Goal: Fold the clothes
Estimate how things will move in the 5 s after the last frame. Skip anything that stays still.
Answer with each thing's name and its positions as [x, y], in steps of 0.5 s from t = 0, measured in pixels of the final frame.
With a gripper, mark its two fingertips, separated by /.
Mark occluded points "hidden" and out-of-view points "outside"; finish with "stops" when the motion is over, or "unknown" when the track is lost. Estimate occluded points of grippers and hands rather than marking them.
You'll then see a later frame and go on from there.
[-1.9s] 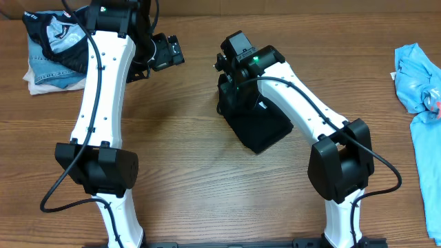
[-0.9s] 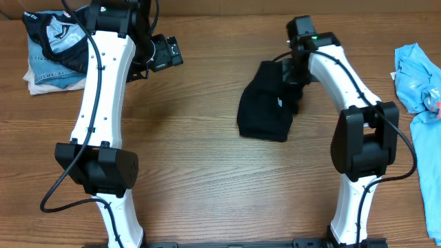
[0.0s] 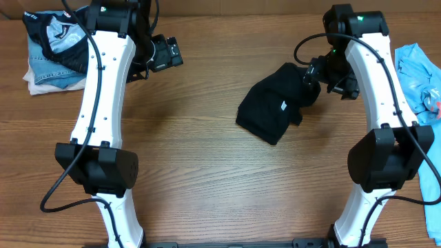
black garment with white tag: [277, 103] [277, 103] [277, 104] [280, 109] [284, 114] stops
robot's right gripper: [311, 90]/[342, 99] [281, 101]/[309, 109] [279, 127]/[290, 130] [296, 144]/[301, 145] [309, 123]/[332, 130] [306, 100]/[329, 110] [310, 87]/[311, 88] [318, 90]/[339, 97] [332, 70]/[360, 83] [301, 104]/[320, 113] [307, 123]/[310, 124]

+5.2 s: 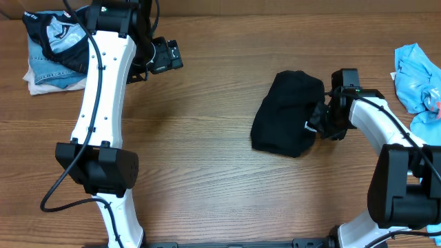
robot's right gripper: [309, 127]/[321, 133] [326, 128]/[336, 134] [310, 102]/[322, 108] [308, 109]/[316, 113] [323, 117]/[339, 127] [326, 88]/[344, 99] [268, 108]/[271, 109] [263, 147]/[266, 151] [272, 120]/[275, 126] [277, 78]/[283, 85] [271, 82]/[276, 88]

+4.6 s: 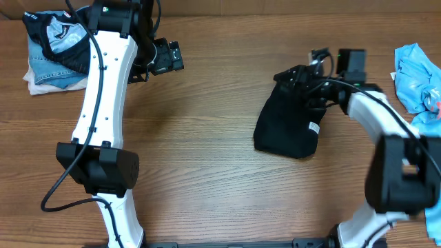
black garment with white tag: [290, 116] [290, 113] [289, 112] [291, 113] [293, 113] [294, 113] [294, 113] [294, 113] [294, 113] [294, 113] [299, 114]
robot's left gripper: [142, 80]/[177, 69] [142, 80]/[177, 69] [142, 80]/[177, 70] [142, 82]/[177, 71] [142, 82]/[177, 71] [142, 81]/[177, 71] [142, 79]/[177, 69] [178, 66]/[211, 62] [237, 92]/[262, 90] [252, 101]/[273, 98] [277, 114]/[295, 113]
robot's right gripper: [274, 80]/[280, 87] [271, 79]/[277, 86] [284, 55]/[291, 67] [250, 112]/[257, 118] [261, 104]/[266, 112] [259, 115]/[268, 125] [260, 134]/[269, 145] [296, 85]/[318, 103] [311, 98]/[337, 117] [311, 102]/[337, 120] [310, 107]/[337, 125]

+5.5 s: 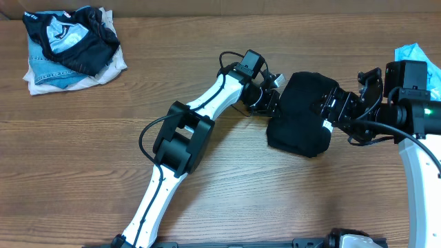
black garment with white tag: [302, 114] [274, 91] [186, 63] [183, 67] [199, 65] [209, 62] [207, 60] [202, 58] [195, 54] [188, 51] [168, 43]
robot's left gripper: [284, 114]/[284, 114] [246, 92]/[246, 92] [167, 76]/[168, 76] [159, 82]/[160, 82] [192, 99]/[208, 76] [184, 93]/[199, 69] [178, 82]/[197, 60] [173, 70]/[191, 52] [182, 62]/[183, 62] [170, 50]/[171, 50] [138, 35]/[139, 35]

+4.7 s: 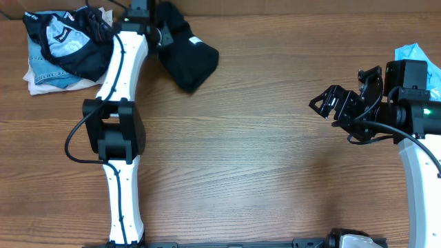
black garment with white tag: [185, 50] [157, 39] [121, 31] [85, 31] [72, 38] [70, 41] stops
robot's left gripper: [158, 41]/[159, 40] [125, 27]/[126, 26] [97, 10]/[98, 10] [45, 17]/[47, 16] [35, 28]/[38, 25] [31, 57]/[50, 37] [17, 56]/[40, 31] [39, 13]/[39, 13] [79, 32]/[79, 32] [61, 6]/[64, 3] outside
robot's right gripper: [310, 107]/[337, 123] [310, 108]/[337, 125] [309, 111]/[337, 128] [309, 112]/[336, 130] [309, 114]/[336, 133] [309, 116]/[336, 135] [309, 116]/[336, 135] [309, 117]/[336, 135] stops

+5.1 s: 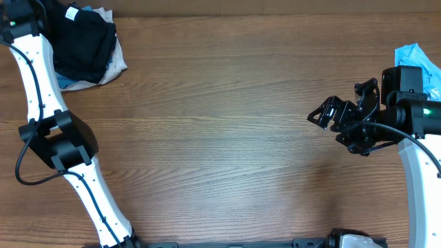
robot's left gripper: [29, 3]/[32, 1] [34, 35]/[44, 29] outside [76, 15]/[91, 9] [74, 25]/[102, 11] outside [58, 18]/[101, 6] [48, 118]/[116, 134] [79, 192]/[142, 211] [104, 235]/outside [117, 211]/[163, 221]
robot's right gripper: [308, 120]/[336, 138] [308, 120]/[336, 138] [308, 121]/[336, 139] [308, 125]/[336, 141] [308, 123]/[336, 138] [314, 119]/[343, 134] [332, 167]/[365, 176] [334, 196]/[368, 202] [346, 212]/[384, 218] [355, 203]/[395, 208] [354, 205]/[393, 211]

